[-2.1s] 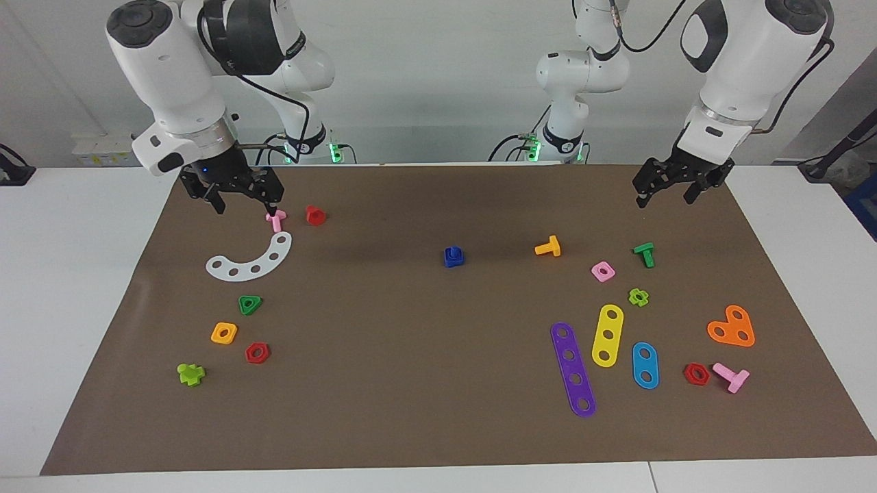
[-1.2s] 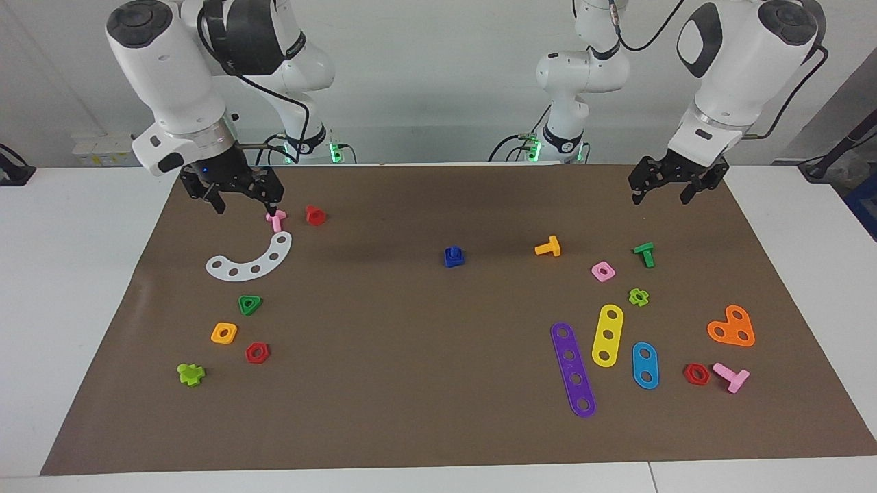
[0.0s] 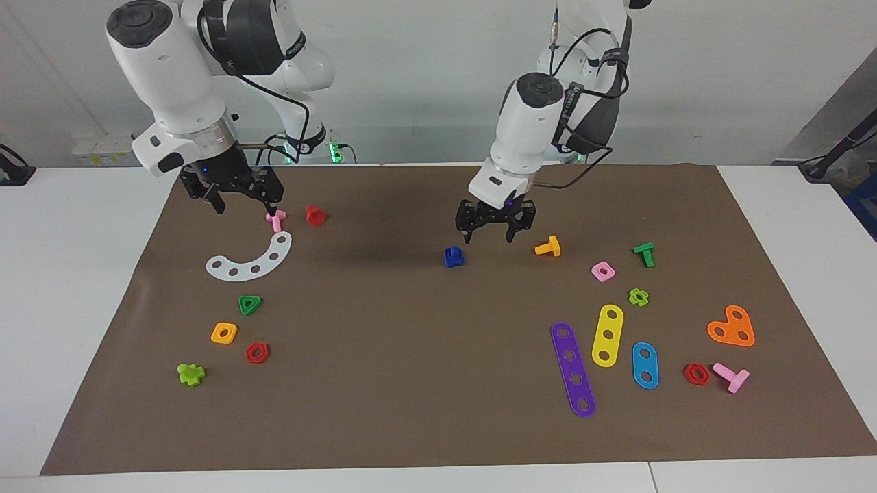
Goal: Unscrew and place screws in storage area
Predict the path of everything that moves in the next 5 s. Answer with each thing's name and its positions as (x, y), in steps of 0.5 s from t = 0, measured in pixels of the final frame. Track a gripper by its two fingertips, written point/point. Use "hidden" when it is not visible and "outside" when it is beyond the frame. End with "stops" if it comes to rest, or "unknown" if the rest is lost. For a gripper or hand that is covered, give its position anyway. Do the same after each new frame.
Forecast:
blue square nut: (454, 255) (454, 255) (454, 255) (454, 255) (454, 255) (454, 254) (453, 249) (489, 262) (538, 280) (570, 289) (567, 288)
robot's left gripper: (469, 241)/(507, 240) (436, 250)/(470, 250) (438, 261)/(468, 260) (441, 261)/(467, 262) (442, 260)/(461, 262) (444, 260)/(461, 261) (443, 254)/(461, 255) (465, 261)/(484, 261) (543, 285)/(562, 287) (560, 292)/(578, 295) (559, 291)/(588, 295)
robot's right gripper: (223, 210)/(271, 212) (223, 210)/(271, 212) (223, 210)/(271, 212) (223, 210)/(271, 212) (223, 210)/(271, 212) (222, 210)/(270, 212) (247, 209)/(295, 209) (297, 214)/(343, 213) (359, 223)/(400, 222) (419, 239)/(456, 239) (430, 247)/(464, 247)

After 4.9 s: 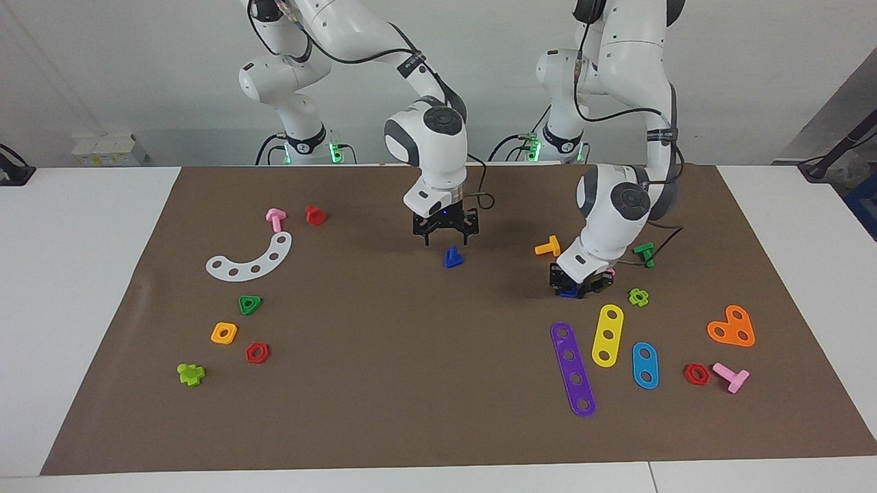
blue triangular-head screw: (454, 257) (454, 257) (453, 260) (425, 277) (337, 308) (299, 312) stops
robot's left gripper: (559, 292)/(579, 295) (580, 289)/(616, 291) (623, 264)/(662, 263) (646, 229)/(689, 230) (661, 210)/(707, 210) (658, 190)/(703, 190) (663, 183)/(709, 182) (673, 171)/(722, 170) stops
robot's right gripper: (429, 244)/(464, 244) (438, 253)/(467, 253) (450, 256)/(457, 256) (422, 273)/(429, 273) (331, 302)/(339, 302) (292, 306)/(300, 306) (270, 302)/(303, 304) (243, 245)/(289, 247) (210, 201)/(261, 203) (218, 196)/(268, 198) (224, 199)/(273, 200)

